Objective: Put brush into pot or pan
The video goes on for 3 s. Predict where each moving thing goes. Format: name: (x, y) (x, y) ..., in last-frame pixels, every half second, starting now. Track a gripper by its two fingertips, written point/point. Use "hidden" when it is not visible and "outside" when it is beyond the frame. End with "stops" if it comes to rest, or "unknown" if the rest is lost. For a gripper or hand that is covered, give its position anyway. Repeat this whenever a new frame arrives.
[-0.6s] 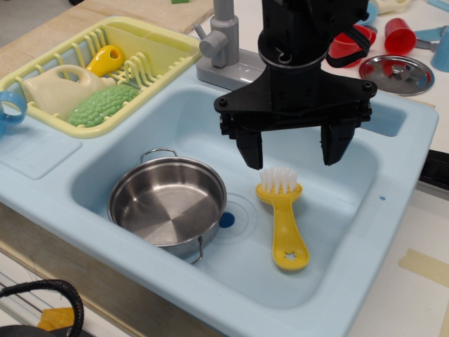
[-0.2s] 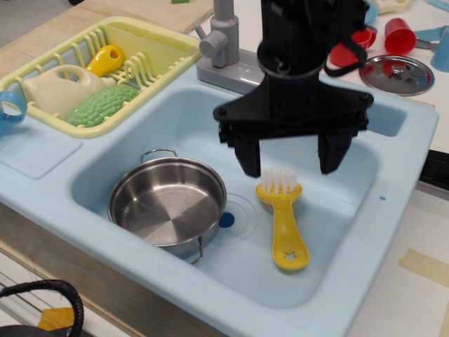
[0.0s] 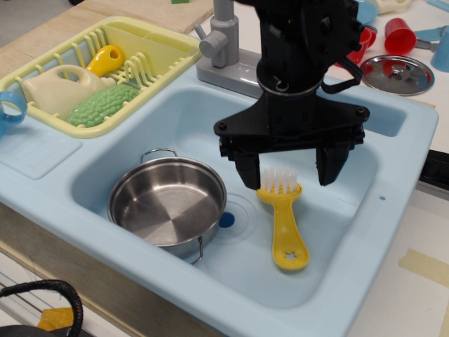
yellow dish brush: (283, 218) (282, 217) (280, 217) (280, 200) (257, 175) (205, 161) (180, 166)
black robot gripper: (253, 189)/(325, 185) (253, 207)/(315, 202) (252, 225)/(304, 219) (250, 207)/(304, 201) (227, 182)/(283, 175) (175, 170)/(231, 159) (149, 177)/(205, 165)

